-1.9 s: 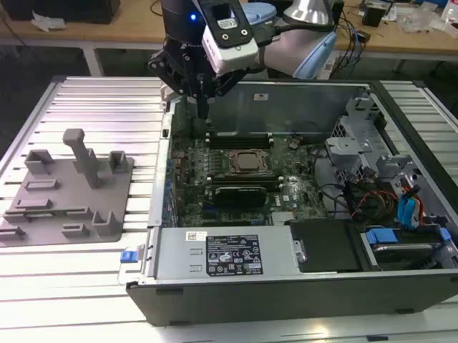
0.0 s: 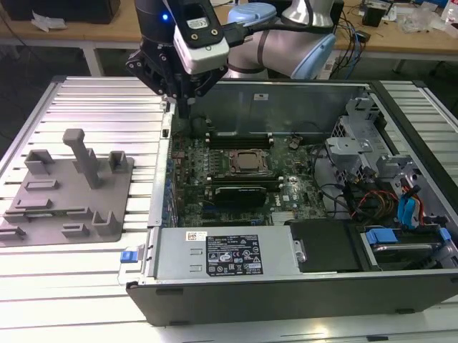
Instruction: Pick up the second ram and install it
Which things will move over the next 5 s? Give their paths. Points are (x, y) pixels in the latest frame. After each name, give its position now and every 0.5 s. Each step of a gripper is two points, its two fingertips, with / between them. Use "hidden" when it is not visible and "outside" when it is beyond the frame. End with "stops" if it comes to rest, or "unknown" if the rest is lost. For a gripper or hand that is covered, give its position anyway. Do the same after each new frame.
gripper: (185, 128)/(185, 128) (182, 128)/(182, 128) (178, 129)/(178, 129) (172, 129)/(172, 129) (167, 129)/(167, 129) (160, 130)/(160, 130) (153, 130)/(153, 130) (144, 130)/(144, 130) (129, 133)/(129, 133) (114, 136)/(114, 136) (101, 137)/(101, 137)

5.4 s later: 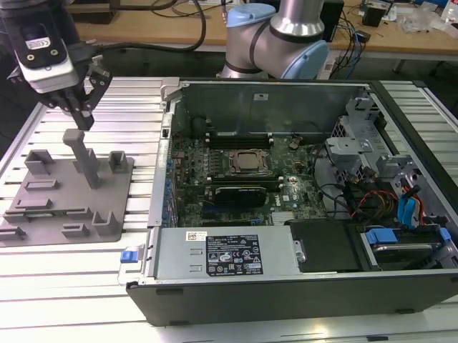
gripper: (91, 140)/(91, 140) (84, 145)/(84, 145) (67, 150)/(67, 150) (60, 153)/(60, 153) (53, 157)/(53, 157) (46, 166)/(46, 166) (42, 175)/(42, 175) (37, 181)/(37, 181) stops

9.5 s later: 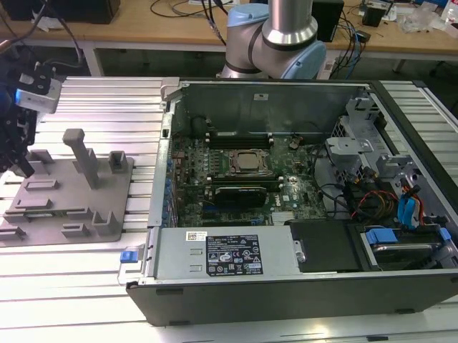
gripper: (32, 186)/(32, 186) (32, 187)/(32, 187) (32, 189)/(32, 189) (33, 190)/(33, 190) (36, 194)/(36, 194) (38, 198)/(38, 198) (40, 203)/(40, 203) (42, 207)/(42, 207) (42, 209)/(42, 209) (43, 211)/(43, 211) (42, 214)/(42, 214)

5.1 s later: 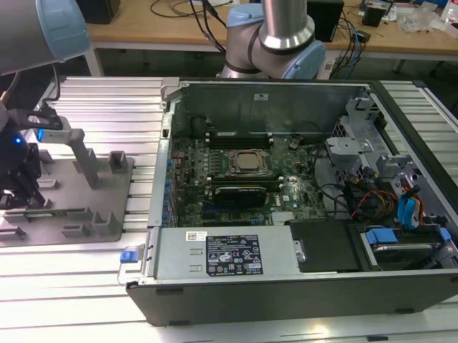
gripper: (42, 215)/(42, 215) (39, 217)/(39, 217) (38, 218)/(38, 218) (40, 214)/(37, 223) (40, 215)/(38, 224) (42, 218)/(40, 226) stops

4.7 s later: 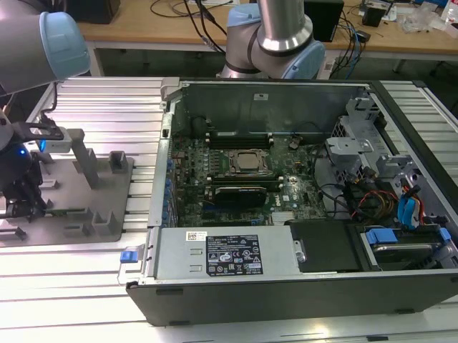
green RAM stick: (46, 214) (45, 213) (45, 213) (46, 213) (46, 213) (46, 212) (44, 210) (43, 207) (41, 204) (40, 201) (37, 197)
gripper: (43, 220)/(42, 224) (43, 220)/(42, 224) (43, 222)/(43, 222) (43, 222)/(43, 222) (44, 222)/(44, 222) (43, 221)/(43, 221) (43, 221)/(43, 221) (42, 219)/(42, 219) (42, 219)/(42, 219) (38, 213)/(38, 213) (33, 206)/(33, 206)

